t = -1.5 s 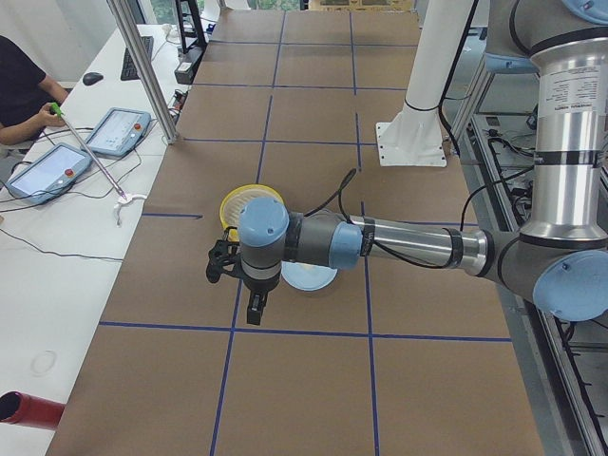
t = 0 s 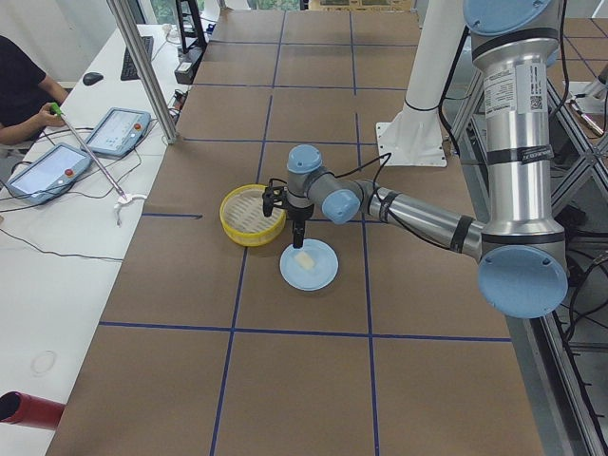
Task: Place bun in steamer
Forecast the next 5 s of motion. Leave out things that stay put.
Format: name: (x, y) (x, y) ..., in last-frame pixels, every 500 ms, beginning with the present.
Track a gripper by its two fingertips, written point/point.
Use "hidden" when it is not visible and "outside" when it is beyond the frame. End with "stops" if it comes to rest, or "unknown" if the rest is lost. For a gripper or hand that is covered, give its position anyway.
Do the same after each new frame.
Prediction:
small white bun: (304, 260) (304, 260) (304, 260) (304, 260) (304, 260) (304, 260) (304, 259) (302, 256) (298, 249) (295, 243) (271, 216)
robot's left gripper: (296, 248)/(297, 225) (298, 260)/(300, 237) (302, 267)/(305, 244) (303, 272)/(306, 250) (305, 273)/(308, 251) (305, 272)/(308, 252) (306, 268)/(307, 256) (305, 264)/(306, 257) (307, 256)/(308, 250) (298, 249)/(299, 244) (274, 225)/(276, 221)

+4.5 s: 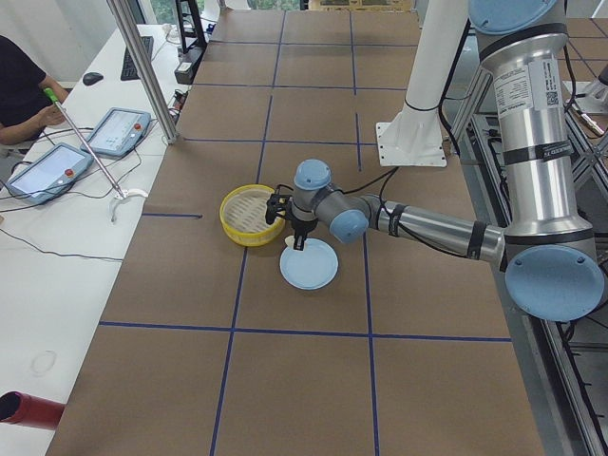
small white bun: (295, 242) (269, 214) (255, 200) (251, 198) (251, 201) (252, 205) stops
robot's left gripper: (298, 249)/(299, 244) (273, 223)/(274, 219) (249, 200)/(250, 196) (253, 204)/(254, 200) (254, 212)/(256, 208) (252, 214)/(258, 199) (249, 198)/(257, 179) (232, 215)/(244, 193) (239, 295)/(255, 266) (271, 352)/(281, 318) (280, 350)/(289, 315)

